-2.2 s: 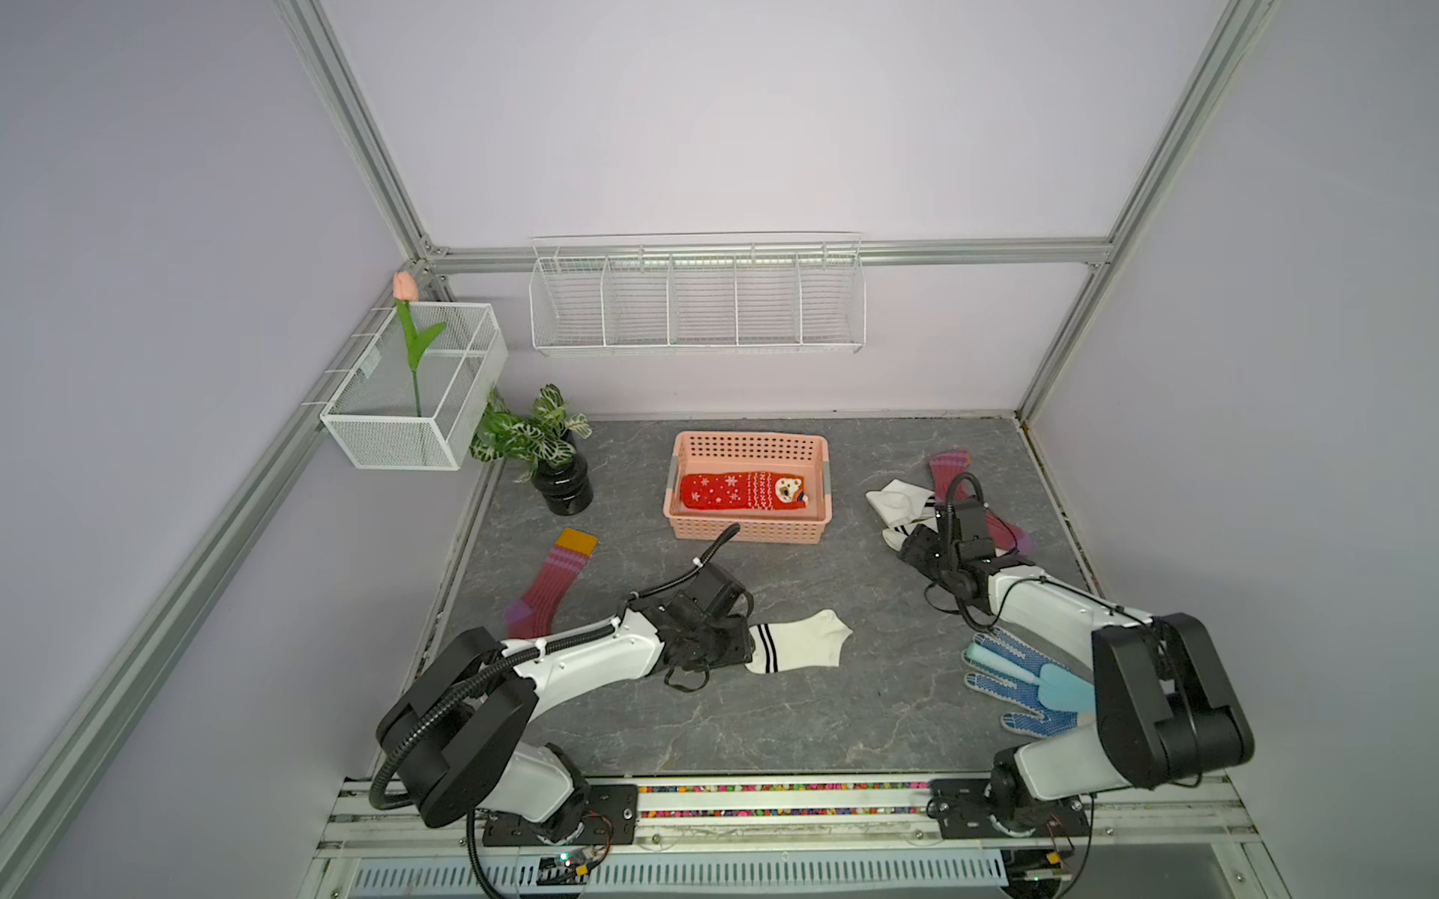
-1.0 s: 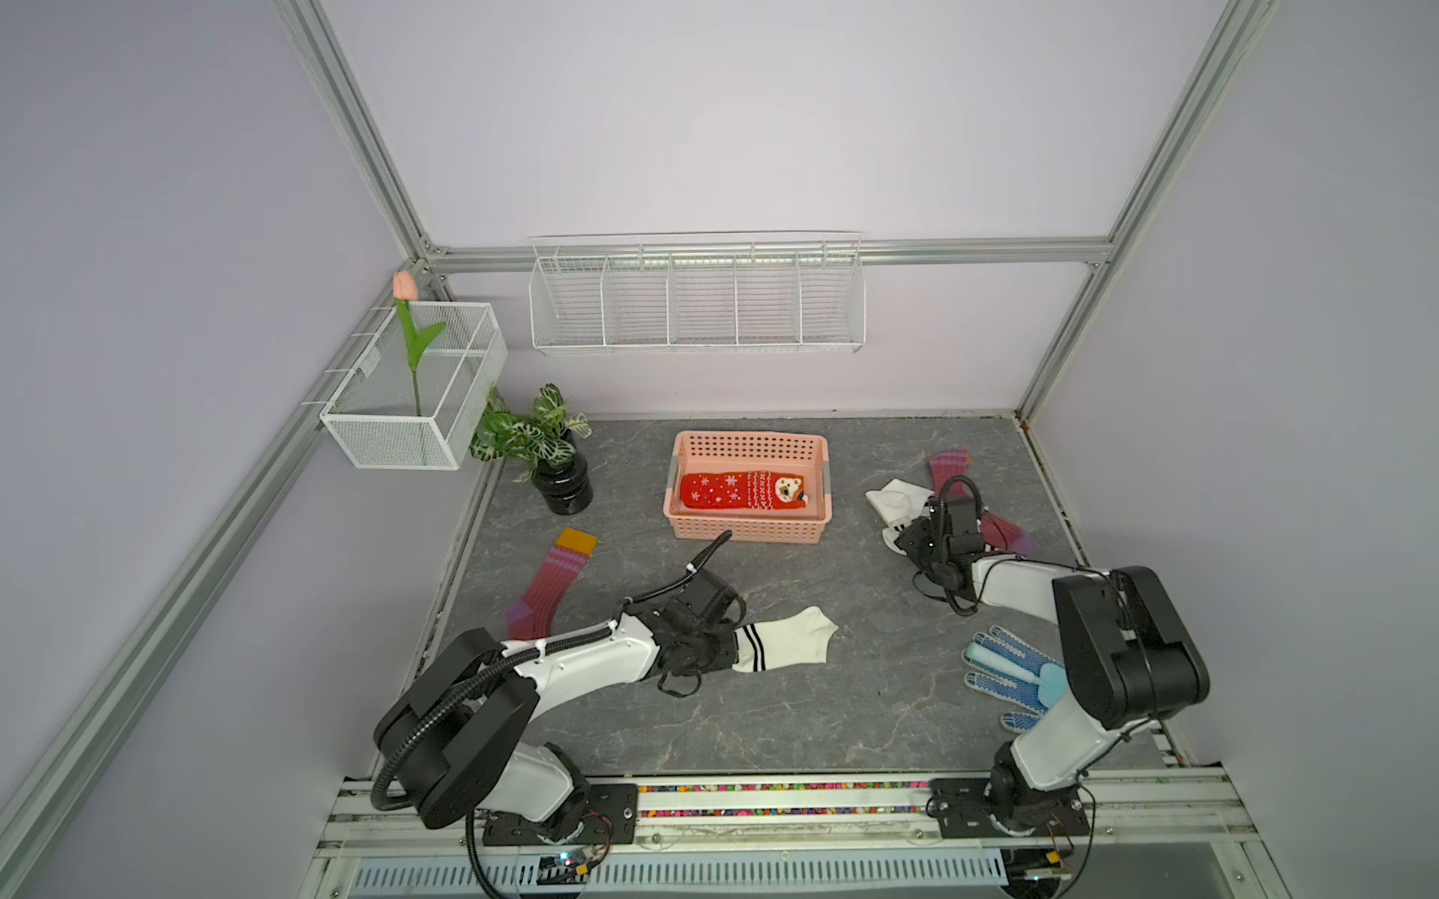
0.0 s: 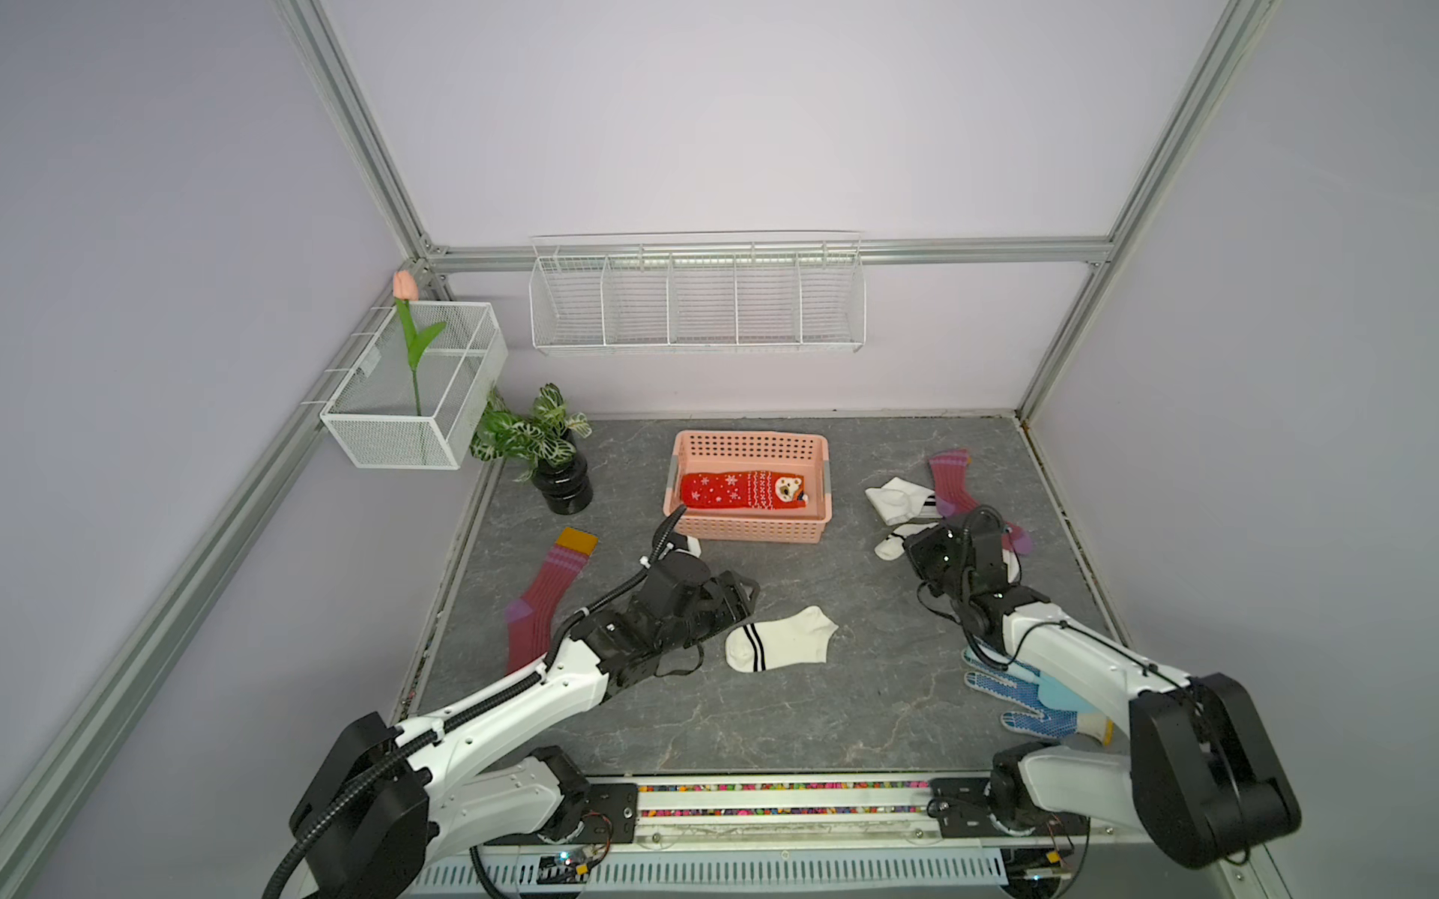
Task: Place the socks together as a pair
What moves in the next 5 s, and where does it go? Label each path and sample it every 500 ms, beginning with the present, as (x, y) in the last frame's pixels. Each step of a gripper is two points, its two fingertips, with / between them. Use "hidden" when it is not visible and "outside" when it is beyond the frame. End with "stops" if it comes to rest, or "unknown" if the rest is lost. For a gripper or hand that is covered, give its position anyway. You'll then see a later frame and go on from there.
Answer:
white sock with black stripes: (902, 544) (887, 563) (883, 558) (881, 555) (884, 555) (886, 561) (879, 567) (860, 575) (865, 576) (882, 559) (833, 601)
robot's left gripper: (727, 605)/(758, 587) (794, 593)/(807, 566) (855, 570)/(859, 542) (869, 571)/(870, 546) (873, 558)/(872, 541) (873, 550)/(873, 543) (871, 575)/(871, 573) (844, 587)/(845, 585) (864, 553)/(866, 552) (900, 532)/(902, 531) (801, 608)/(803, 607)
robot's right gripper: (908, 538)/(909, 540) (895, 548)/(895, 550) (888, 546)/(888, 548) (891, 535)/(892, 537) (891, 536)/(891, 538) (891, 544)/(891, 546) (891, 551)/(891, 553) (871, 556)/(875, 565) (883, 583)/(900, 600) (936, 591)/(962, 609) (910, 603)/(938, 619)

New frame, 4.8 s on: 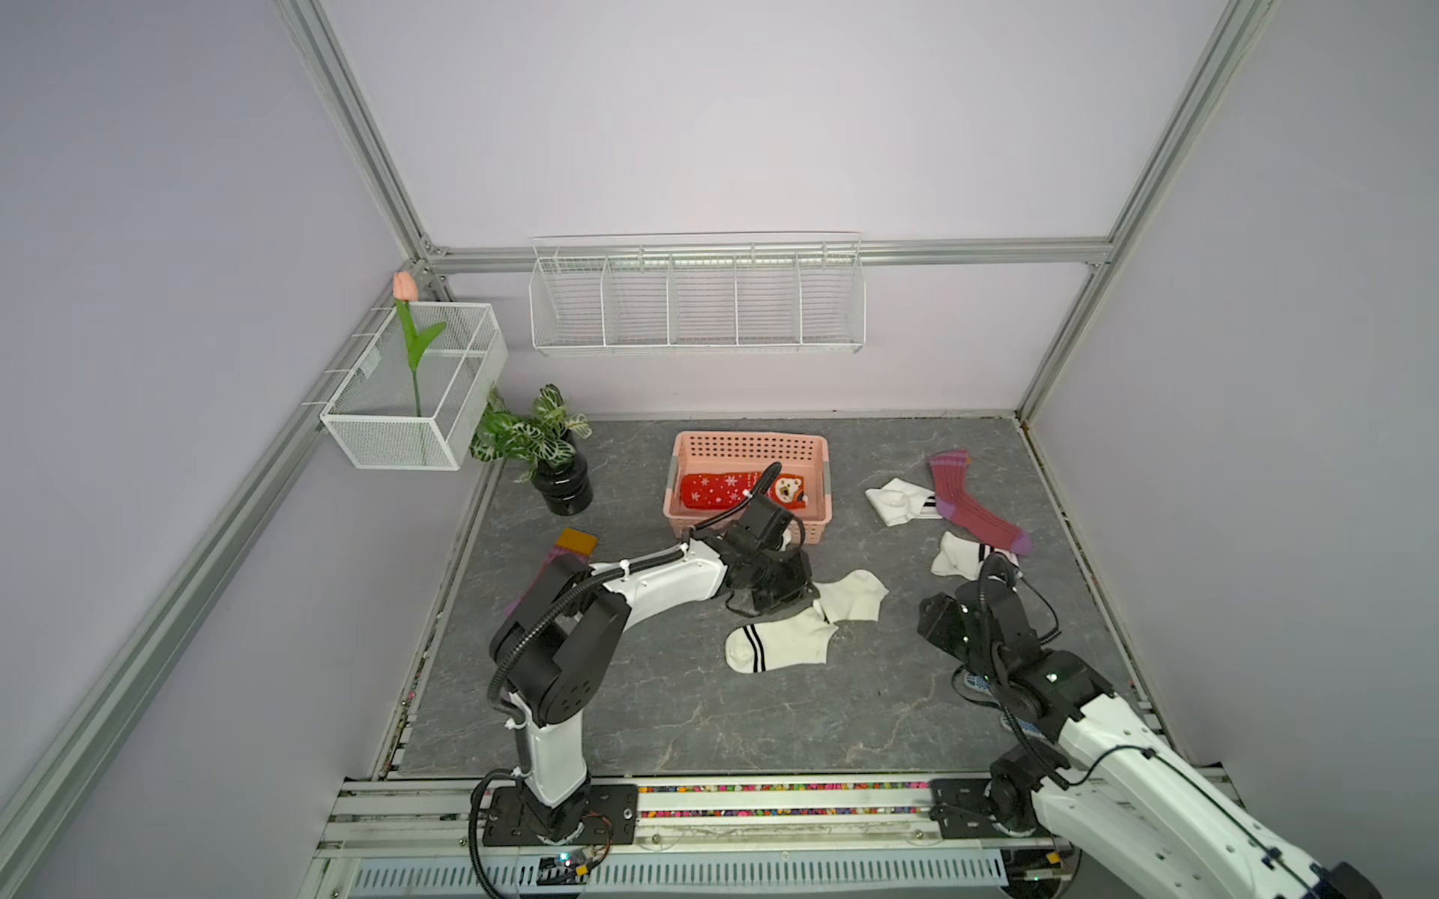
white sock with black stripes: (836, 600) (827, 602) (823, 602) (821, 601) (831, 580) (811, 599) (792, 624) (785, 633) stops
robot's left gripper: (818, 598)/(819, 597) (799, 609)/(800, 608) (797, 610)/(799, 610) (796, 610)/(798, 609) (800, 587)/(801, 586) (769, 613)/(771, 612) (748, 641)/(750, 641) (734, 654)/(736, 654) stops
robot's right gripper: (922, 603)/(951, 619) (884, 591)/(907, 602) (864, 592)/(881, 600) (867, 592)/(869, 593) (876, 566)/(878, 567) (854, 582)/(856, 583) (835, 606)/(837, 607) (822, 618)/(824, 618) stops

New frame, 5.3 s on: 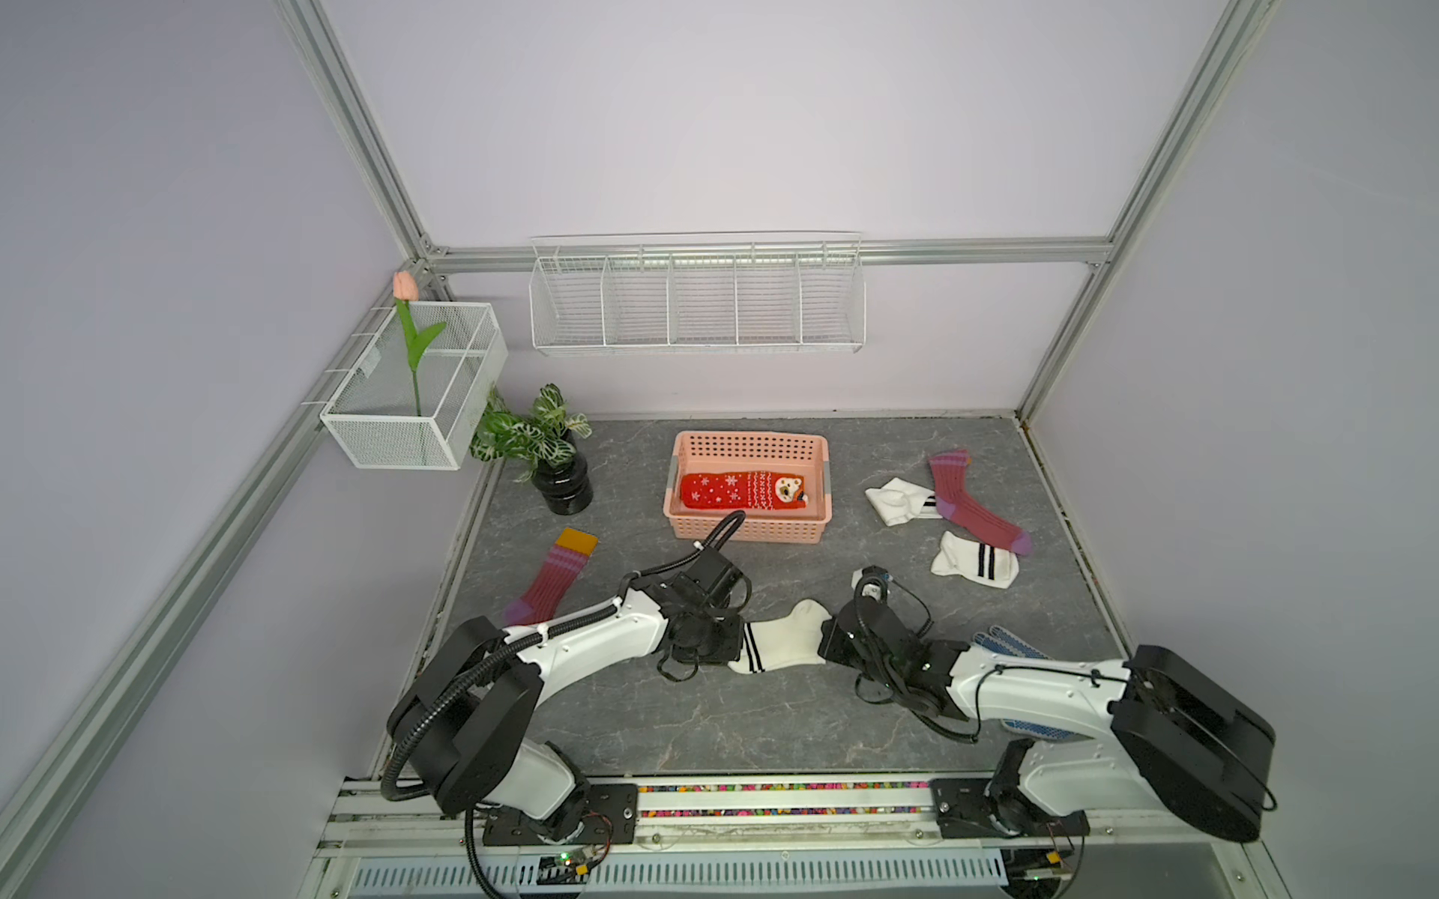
white sock with black stripes: (782, 641) (782, 641) (782, 641) (782, 641) (782, 641) (782, 641) (783, 604) (782, 517) (758, 465) (749, 472) (749, 482)
white sock with black stripes: (782, 638) (782, 641) (782, 641) (782, 641) (782, 641) (782, 641) (783, 601) (782, 515) (758, 463) (749, 470) (749, 480)
robot's left gripper: (731, 654)/(733, 654) (727, 655)/(738, 655) (711, 648)/(745, 648) (713, 663)/(746, 657) (721, 664)/(748, 656) (733, 660)/(745, 656) (736, 652)/(739, 652) (732, 506)/(734, 505) (718, 474)/(720, 474) (719, 466)/(721, 465) (717, 482)/(719, 482)
robot's right gripper: (822, 626)/(824, 626) (822, 630)/(827, 632) (825, 626)/(845, 632) (823, 623)/(849, 636) (815, 623)/(836, 635) (820, 625)/(825, 629) (824, 619)/(826, 620) (829, 491)/(830, 492) (795, 446)/(797, 446) (777, 453)/(779, 453) (777, 462)/(779, 463)

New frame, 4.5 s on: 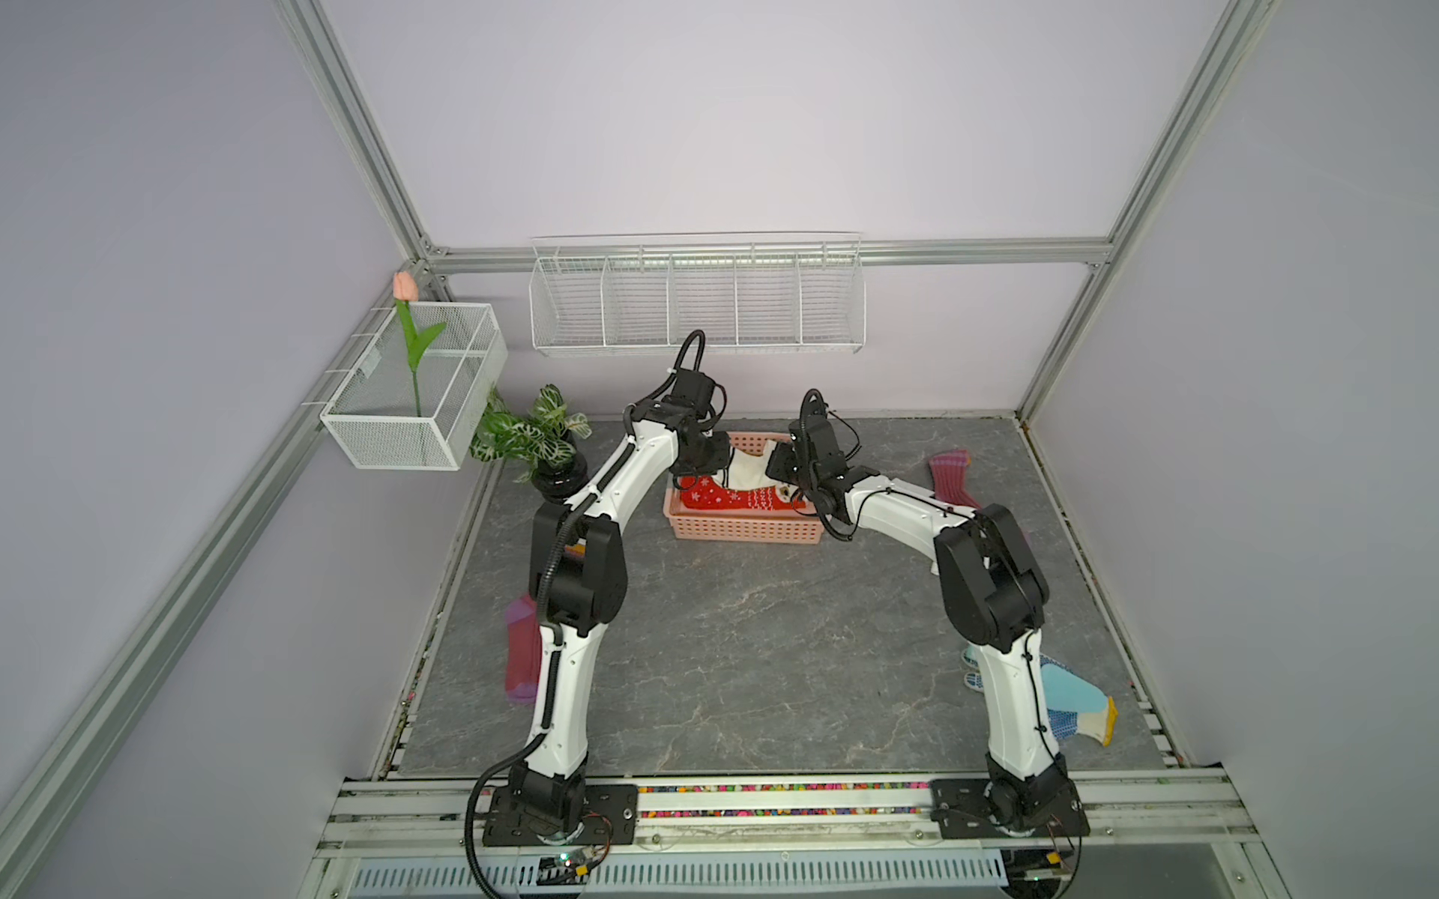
magenta sock with orange cuff: (540, 607) (540, 607) (540, 607) (540, 607) (540, 607) (540, 607) (540, 607) (541, 609) (543, 610) (567, 611) (611, 609)
robot's left gripper: (719, 466)/(721, 465) (717, 482)/(719, 482) (710, 486)/(723, 485) (702, 465)/(730, 463) (680, 467)/(713, 462) (601, 537)/(643, 523) (528, 623)/(560, 590) (532, 644)/(562, 612) (529, 642)/(554, 619) (541, 627)/(545, 623) (600, 602)/(602, 600)
robot's right gripper: (777, 453)/(779, 453) (777, 462)/(779, 463) (777, 468)/(789, 471) (781, 448)/(807, 456) (805, 459)/(829, 463) (846, 542)/(873, 542) (859, 568)/(887, 567) stops

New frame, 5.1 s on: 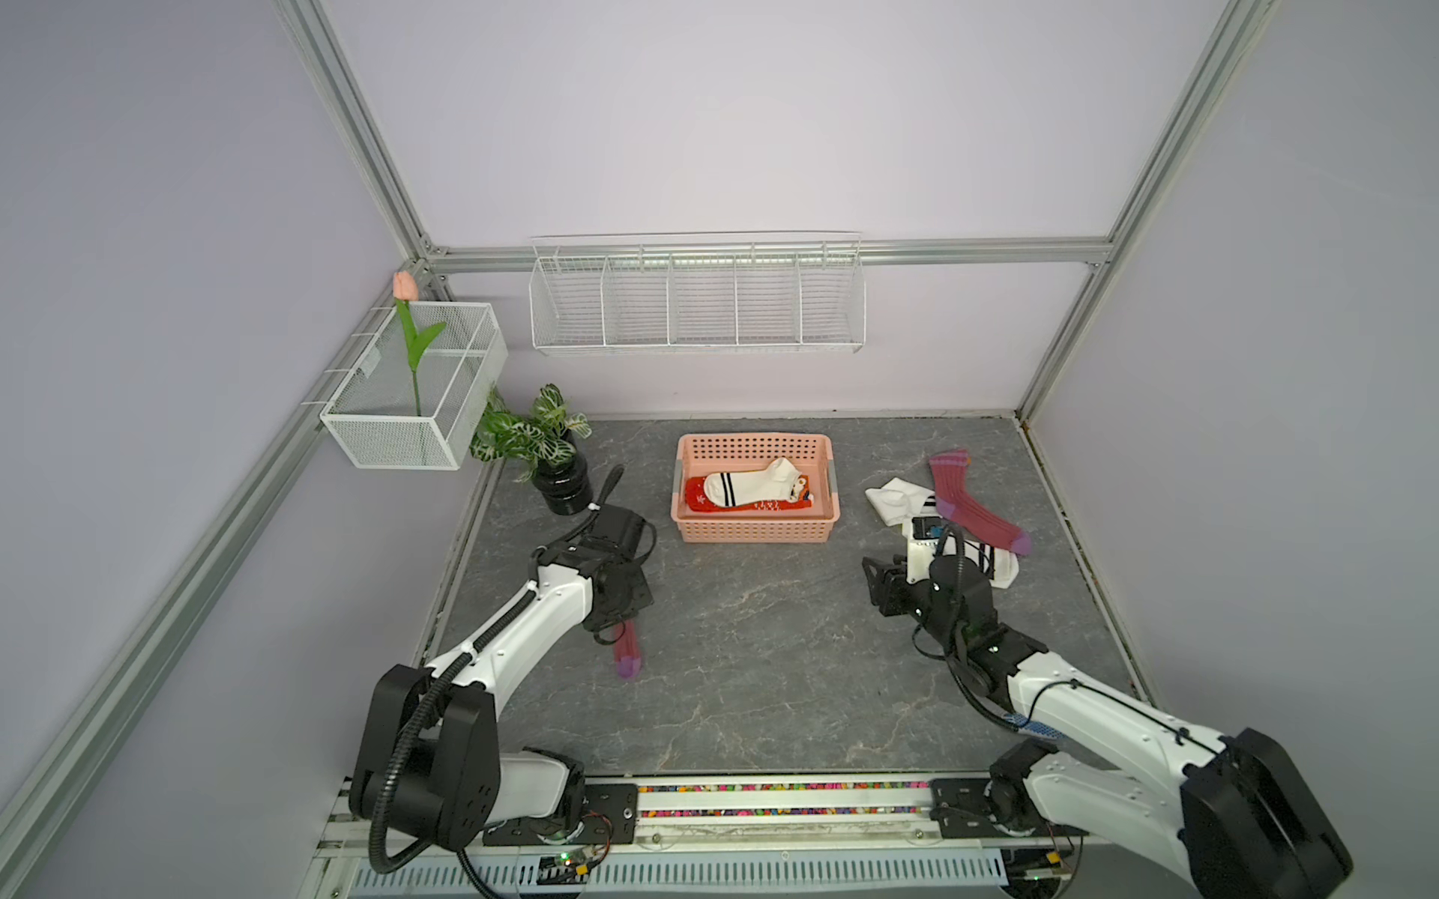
magenta sock with orange cuff: (623, 609) (714, 627) (762, 636) (752, 643) (753, 643) (753, 643) (753, 642) (755, 639) (763, 630) (787, 626) (788, 632)
robot's left gripper: (626, 608)/(628, 607) (710, 645)/(712, 645) (738, 645)/(760, 652) (709, 660)/(764, 660) (676, 724)/(713, 697) (689, 720)/(711, 699) (690, 721)/(700, 713) (699, 714)/(701, 713) (693, 694)/(695, 693) (707, 633)/(709, 633) (683, 636)/(717, 636)
robot's right gripper: (864, 560)/(892, 557) (882, 563)/(912, 564) (884, 582)/(915, 589) (836, 590)/(865, 593) (818, 598)/(844, 599) (815, 600)/(836, 600) (817, 598)/(829, 598) (816, 598)/(834, 599) (830, 597)/(832, 597) (884, 618)/(887, 618) (877, 617)/(908, 623)

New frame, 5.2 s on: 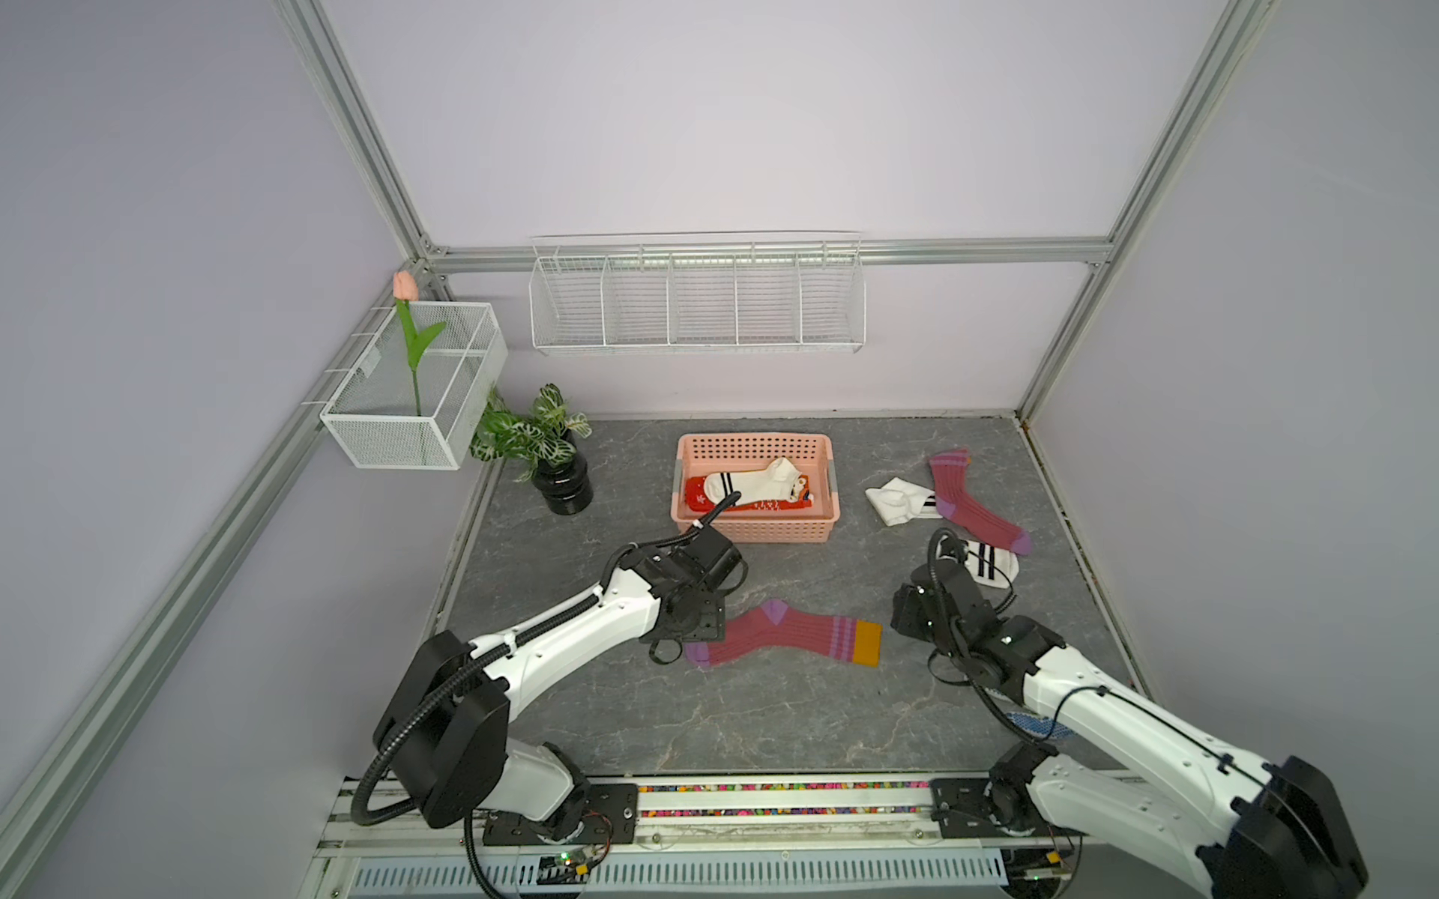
magenta sock with orange cuff: (969, 501) (969, 501) (969, 501) (969, 501) (967, 499) (971, 417) (883, 492) (811, 513) (791, 519) (774, 538) (672, 562)
robot's left gripper: (663, 627)/(711, 626) (664, 585)/(708, 570) (666, 589)/(708, 573) (663, 588)/(705, 571) (664, 588)/(705, 572) (673, 565)/(712, 550) (714, 512)/(740, 495) (733, 501)/(738, 474) (756, 495)/(756, 474) (758, 485)/(758, 484) (659, 506)/(660, 504)
robot's right gripper: (897, 595)/(929, 604) (945, 477)/(978, 494) (934, 443)/(964, 457) (943, 436)/(972, 450) (950, 456)/(953, 457) (984, 388)/(986, 389) (875, 424)/(876, 424) (802, 472)/(803, 472) (791, 476)/(791, 476) (771, 487)/(773, 485) (794, 514)/(821, 511)

